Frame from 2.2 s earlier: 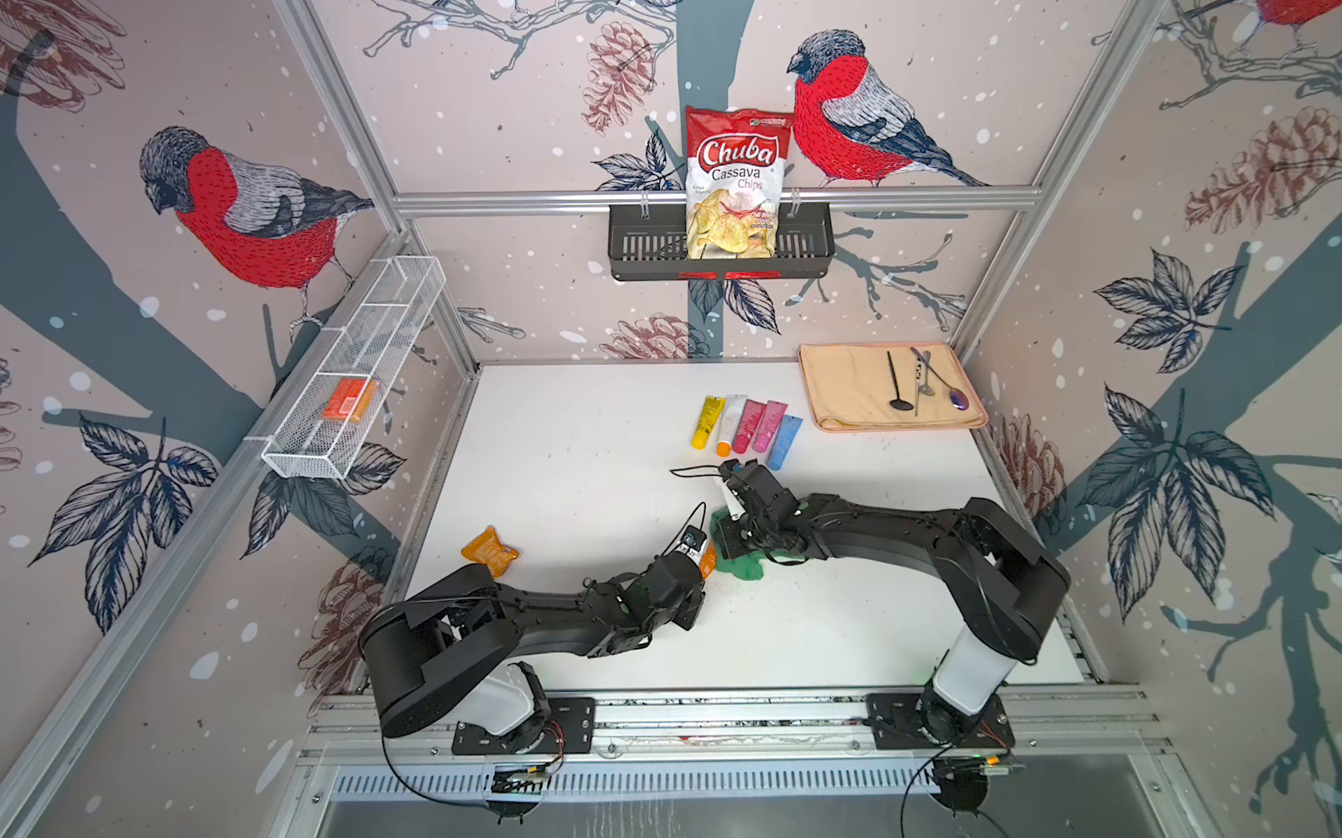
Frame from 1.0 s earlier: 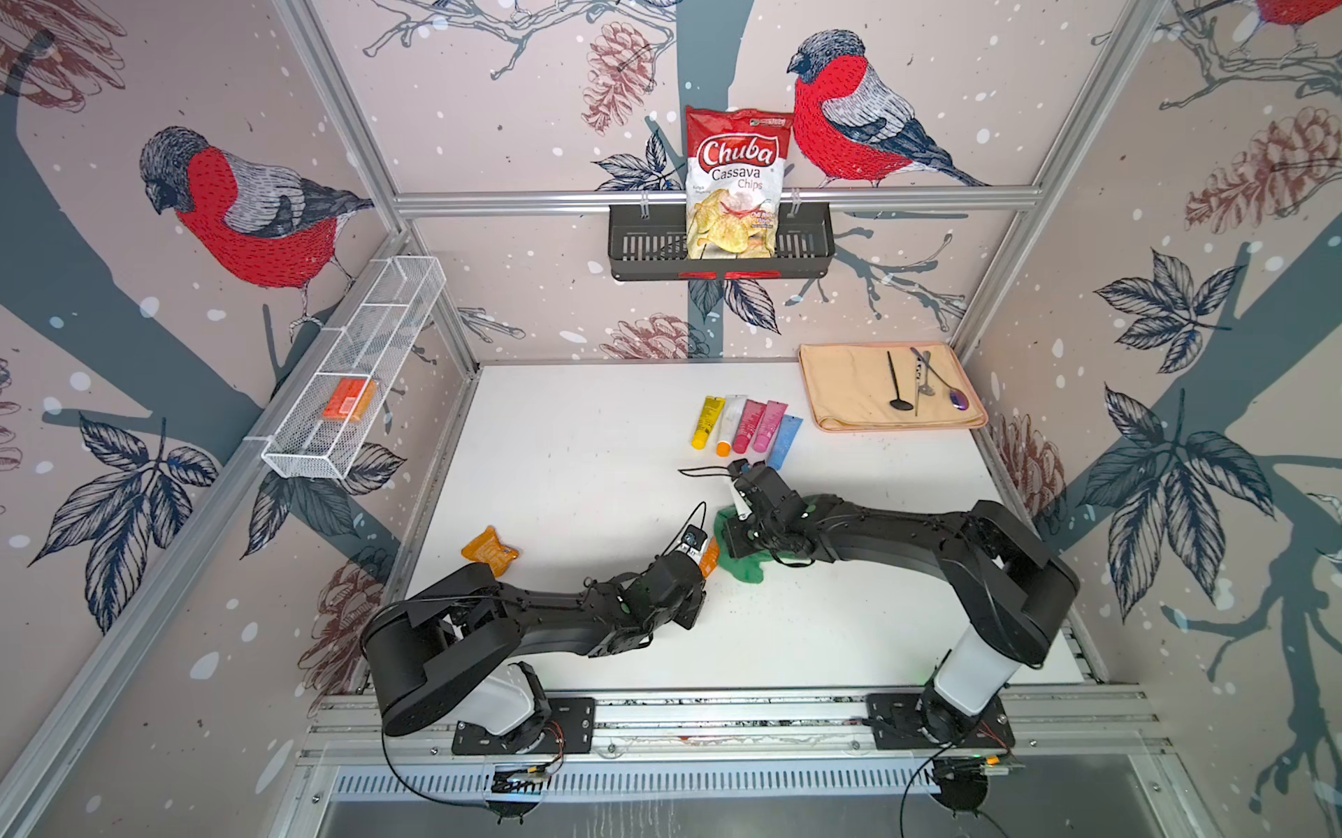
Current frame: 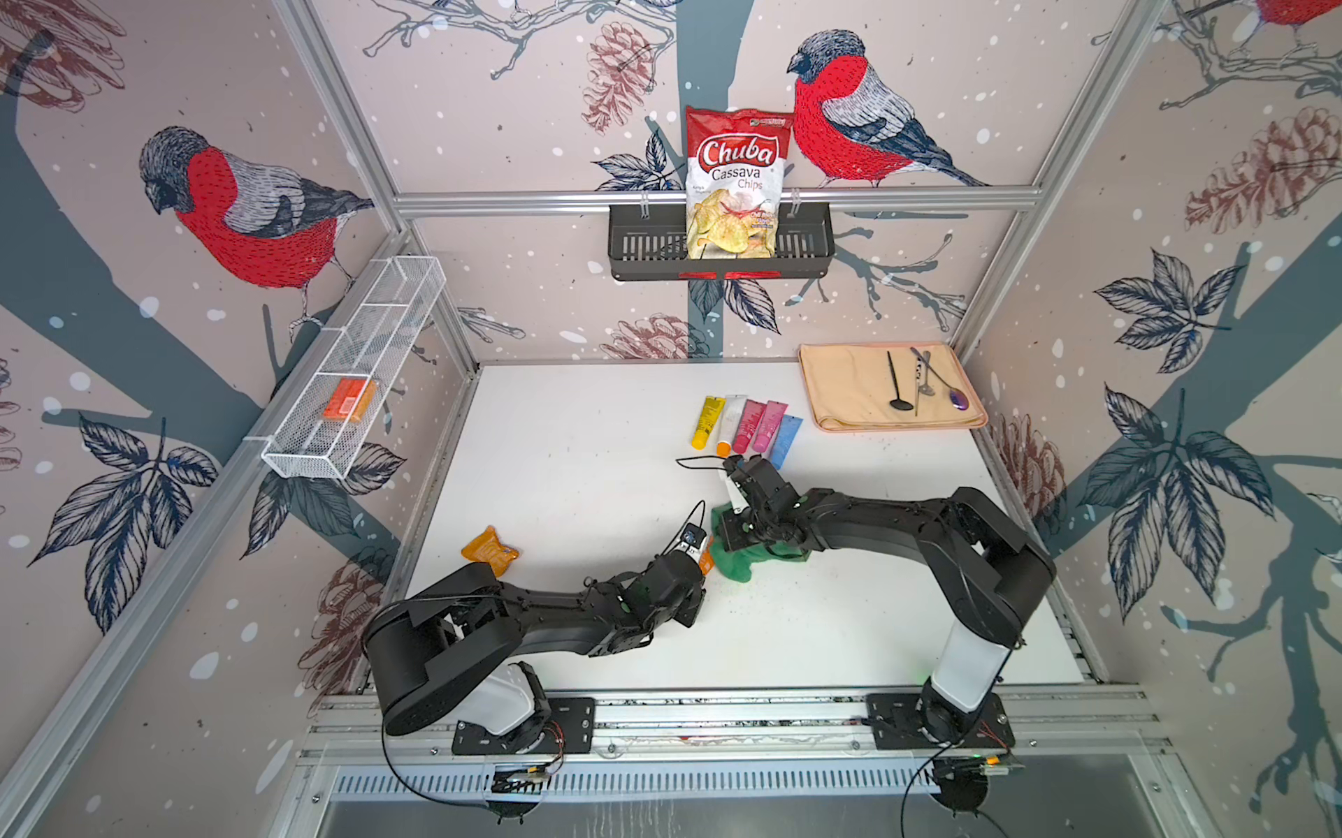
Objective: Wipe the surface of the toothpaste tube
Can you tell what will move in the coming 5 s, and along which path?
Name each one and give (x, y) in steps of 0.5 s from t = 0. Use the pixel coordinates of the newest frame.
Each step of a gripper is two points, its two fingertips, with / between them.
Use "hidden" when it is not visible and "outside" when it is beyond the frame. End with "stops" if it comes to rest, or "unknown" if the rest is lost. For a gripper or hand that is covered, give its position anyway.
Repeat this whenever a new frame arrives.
green cloth: (755, 541) (786, 534) (753, 541) (756, 538) (758, 538) (755, 545) (750, 547) (748, 546) (757, 543) (769, 536) (761, 543)
robot's right gripper: (722, 533)/(724, 533) (755, 513)/(757, 513) (715, 539)/(717, 539) (703, 547)/(705, 546) (741, 524)/(743, 524) (705, 557)/(707, 556) (716, 548)/(717, 547) (712, 544)/(714, 544) (702, 558)/(703, 558) (744, 522)/(746, 522) (712, 554)/(714, 554)

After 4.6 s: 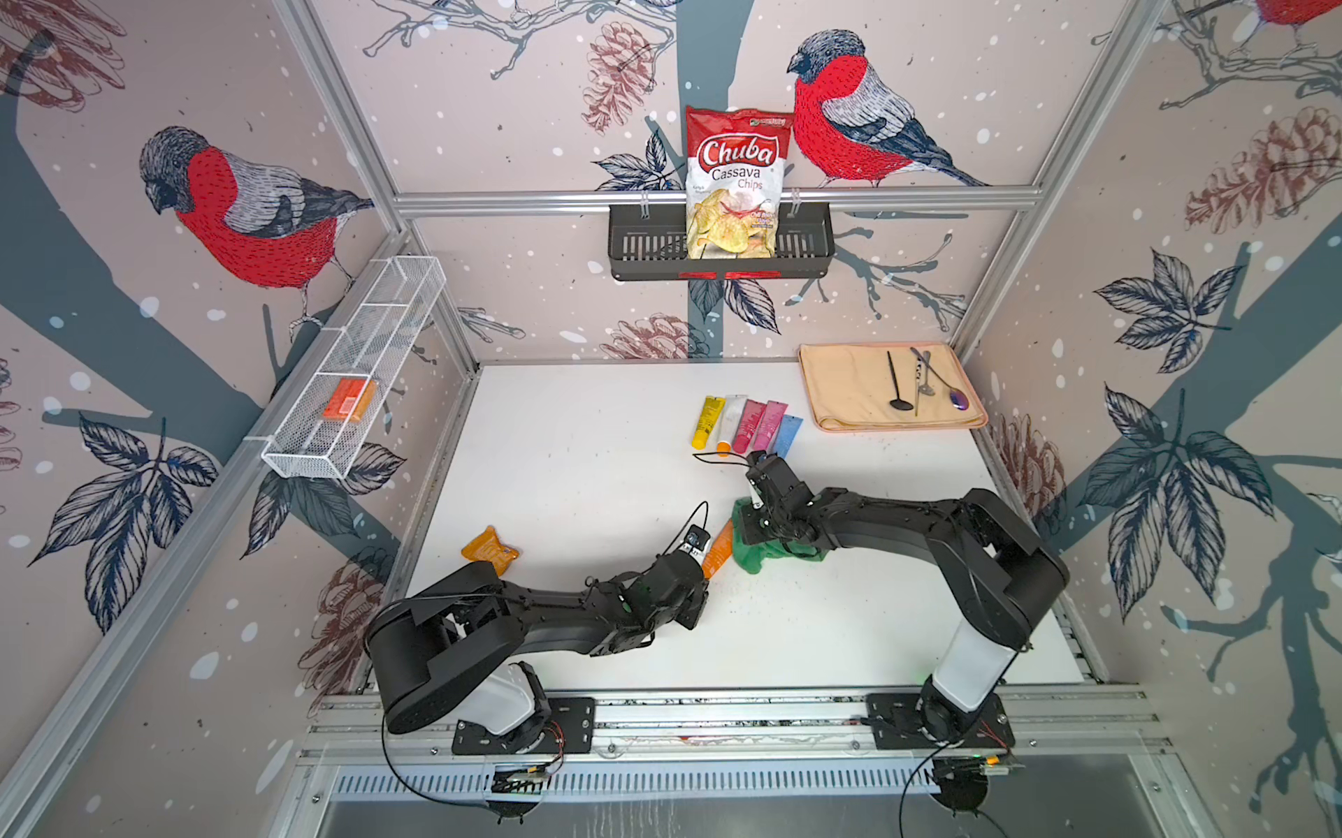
orange toothpaste tube: (717, 549) hidden hidden hidden hidden (717, 549) hidden (716, 542) (692, 491) (675, 424) (691, 403)
green cloth: (772, 534) (758, 545) (747, 553) (751, 551) (755, 550) (753, 551) (761, 544) (788, 528) stops
robot's left gripper: (693, 578)/(703, 585) (693, 579)/(703, 585) (693, 578)/(703, 584) (694, 577)/(704, 583) (693, 579)/(704, 586) (693, 580)/(703, 586) (693, 578)/(703, 584) (692, 579)/(702, 585) (672, 524)/(683, 527) (658, 443)/(669, 444) (675, 417)/(684, 418)
robot's right gripper: (743, 524)/(745, 523) (707, 563)/(708, 563) (712, 557)/(713, 557) (750, 523)/(752, 522) (728, 543)/(730, 543) (712, 560)/(714, 560) (735, 534)/(737, 534) (764, 518)/(766, 518) stops

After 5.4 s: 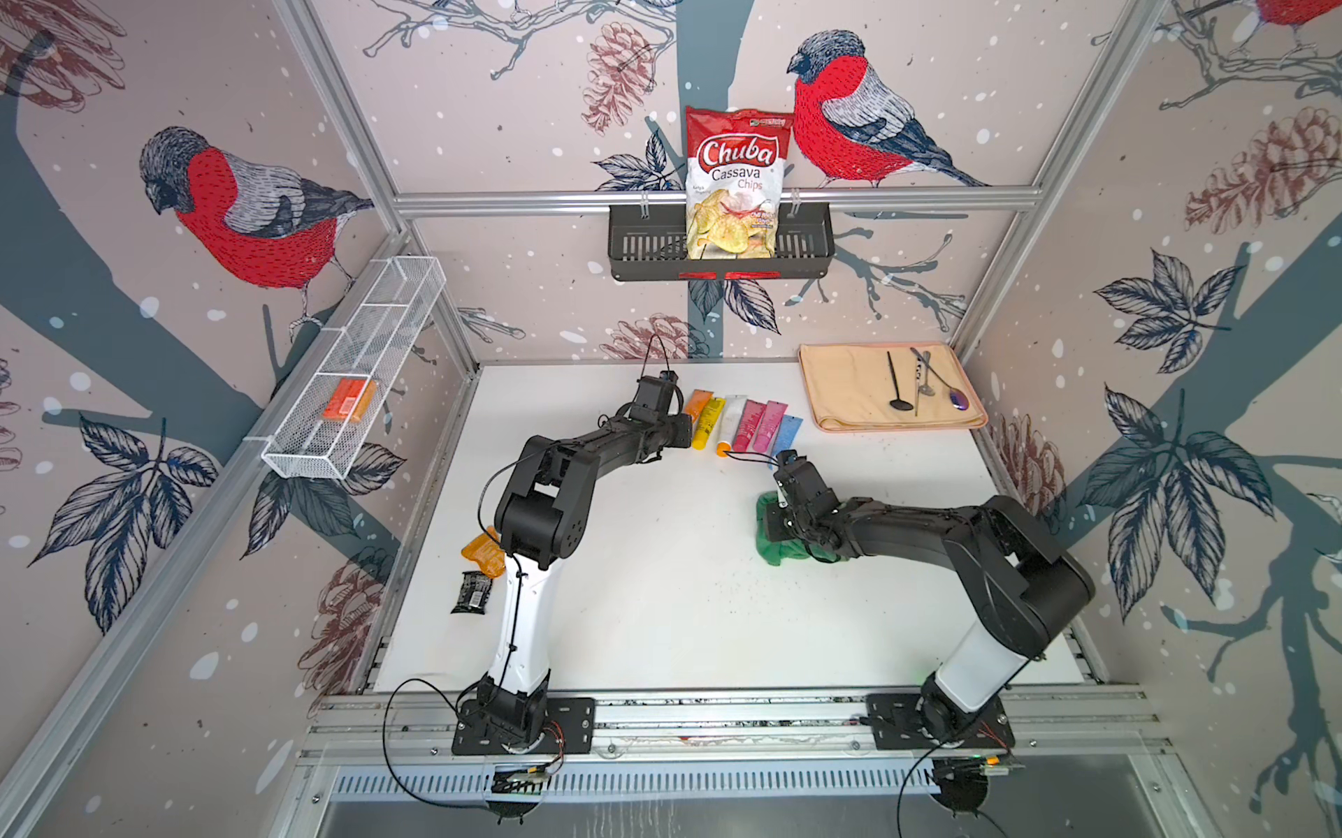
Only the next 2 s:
green cloth: (793, 530) (809, 528) (864, 510) (874, 501) (870, 493)
robot's left gripper: (679, 426)/(688, 426) (666, 434)/(692, 436) (632, 435)/(670, 437) (550, 443)/(600, 438) (512, 483)/(562, 476)
robot's right gripper: (770, 517)/(772, 517) (789, 514)/(791, 514) (850, 461)/(852, 462) (858, 444)/(895, 452) (898, 457)/(950, 471)

